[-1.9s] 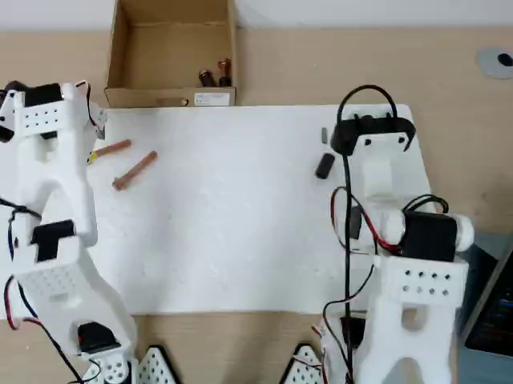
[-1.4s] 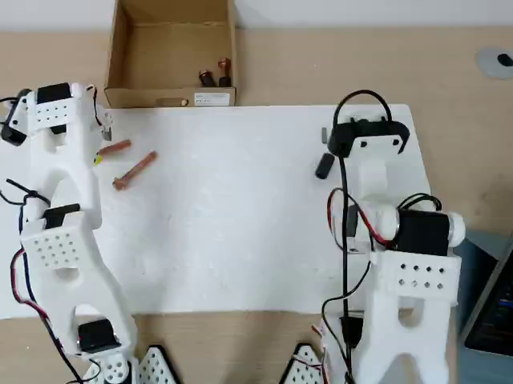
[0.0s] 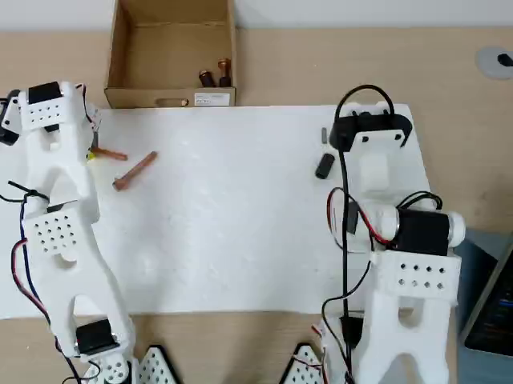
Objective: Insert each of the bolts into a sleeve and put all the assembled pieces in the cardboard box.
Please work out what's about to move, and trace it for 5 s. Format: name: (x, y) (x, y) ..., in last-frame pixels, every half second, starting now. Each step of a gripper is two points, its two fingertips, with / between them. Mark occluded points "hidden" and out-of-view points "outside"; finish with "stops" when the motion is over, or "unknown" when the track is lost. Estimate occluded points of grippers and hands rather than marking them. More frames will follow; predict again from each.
copper bolt: (104, 153) (85, 141) (68, 110) (95, 101) (116, 150) (132, 180) (157, 189) (181, 190) (200, 190) (211, 194) (219, 200)
black sleeve: hidden hidden hidden hidden hidden hidden (324, 198) (300, 207) (259, 220) (249, 224) (246, 225)
left gripper: (95, 147)/(91, 157) (77, 131)/(71, 139) (61, 97)/(55, 105) (92, 75)/(82, 82) (117, 109)/(106, 114) (135, 155)/(123, 160) (160, 169)/(146, 175) (182, 169)/(166, 176) (201, 171)/(183, 177) (212, 176)/(194, 182) (222, 183)/(203, 188)
right gripper: (355, 193)/(370, 194) (356, 190)/(371, 191) (357, 190)/(373, 190) (360, 186)/(375, 187) (359, 168)/(376, 168) (354, 163)/(372, 161) (330, 189)/(348, 184) (292, 211)/(309, 203) (251, 225)/(267, 214) (241, 229)/(256, 216) (238, 230)/(253, 217)

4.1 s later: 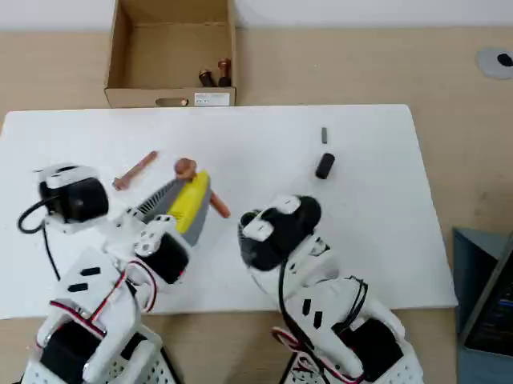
copper bolt: (204, 190) (212, 195) (221, 201) (230, 210) (239, 222) (246, 233) (249, 238) (250, 238) hidden hidden hidden
left gripper: (204, 171)/(187, 178) (214, 178)/(196, 183) (224, 184)/(205, 189) (234, 192)/(212, 194) (244, 204)/(215, 199) (251, 212)/(218, 203) (217, 200)/(195, 195) (159, 186)/(153, 187) (141, 206)/(134, 208) (123, 226)/(115, 228) (123, 226)/(115, 228)
right gripper: (243, 228)/(259, 216) (240, 229)/(256, 216) (237, 230)/(253, 217) (236, 231)/(251, 217) (236, 231)/(252, 217) (235, 230)/(252, 216) (234, 231)/(251, 215) (237, 212)/(254, 197) (245, 165)/(261, 152) (253, 118)/(269, 107) (237, 92)/(250, 81)

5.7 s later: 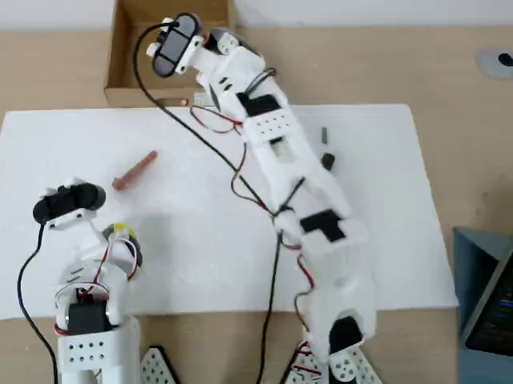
copper bolt: (216, 48) (211, 43) (195, 79) stops
right gripper: (215, 55)/(224, 44) (209, 50)/(217, 39) (200, 38)/(208, 13) (220, 46)/(227, 36) (260, 54)/(268, 47) (289, 85)/(298, 80) (308, 121)/(319, 120) (309, 139)/(328, 136) (307, 150)/(333, 146) (307, 163)/(336, 156) (310, 169)/(335, 162)

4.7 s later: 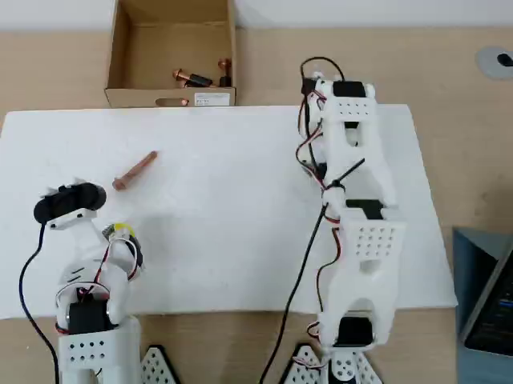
copper bolt: (135, 171) (135, 171) (135, 171) (135, 171) (135, 171) (135, 171) (135, 171) (135, 171) (135, 171) (136, 171) (126, 160)
black sleeve: (325, 166) (324, 167) (323, 156) (323, 138) hidden hidden hidden (360, 199) (363, 193) stops
left gripper: (123, 226)/(115, 228) (123, 226)/(115, 228) (123, 226)/(115, 228) (123, 226)/(115, 228) (123, 220)/(114, 221) (123, 204)/(114, 204) (124, 187)/(113, 186) (130, 173)/(115, 170) (141, 166)/(118, 160) (141, 171)/(126, 166) (131, 161)/(123, 158)
right gripper: (307, 168)/(336, 160) (316, 172)/(334, 162) (326, 163)/(332, 150) (329, 137)/(337, 125) (334, 137)/(347, 129) (339, 165)/(354, 162) (344, 193)/(361, 195) (348, 206)/(366, 212) (351, 200)/(368, 206) stops

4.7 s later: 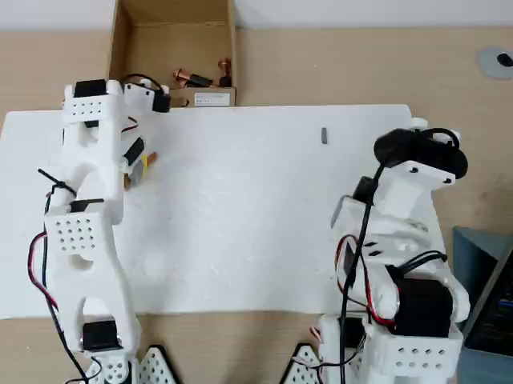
copper bolt: (136, 171) (119, 152) (102, 145) (92, 183) (96, 196) stops
left gripper: (142, 174)/(133, 166) (124, 153)/(116, 153) (107, 144)/(101, 151) (98, 171)/(94, 186) (97, 159)/(91, 185) (87, 173)/(81, 179) (92, 175)/(82, 177) (93, 179)/(82, 176) (92, 188)/(85, 178) (96, 194)/(88, 179) (97, 204)/(89, 184)

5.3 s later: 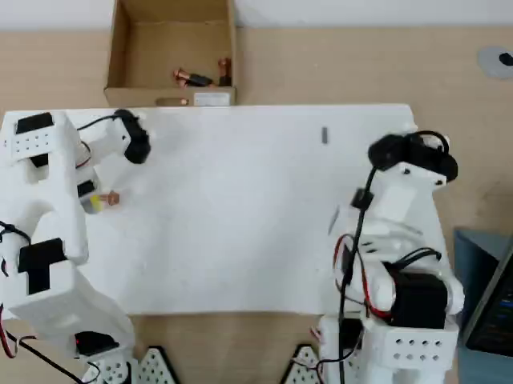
copper bolt: (96, 197) (96, 204) (103, 204) (111, 186) (125, 189) (145, 212) (154, 204) (166, 202) (188, 214) (194, 217) (196, 218)
black sleeve: (361, 202) (361, 202) (361, 202) (363, 197) (359, 195) (349, 196) (302, 210) (244, 234) (224, 246) stops
left gripper: (96, 208)/(89, 188) (101, 210)/(96, 198) (111, 208)/(107, 198) (121, 189)/(116, 180) (139, 190)/(129, 182) (162, 208)/(144, 202) (162, 190)/(145, 193) (170, 188)/(152, 196) (190, 196)/(172, 205) (196, 200)/(178, 207) (198, 201)/(180, 208)
right gripper: (349, 209)/(366, 214) (349, 209)/(366, 214) (349, 209)/(366, 214) (351, 205)/(369, 210) (347, 204)/(366, 206) (338, 207)/(358, 206) (293, 220)/(313, 215) (239, 247)/(256, 237) (222, 258)/(237, 244) stops

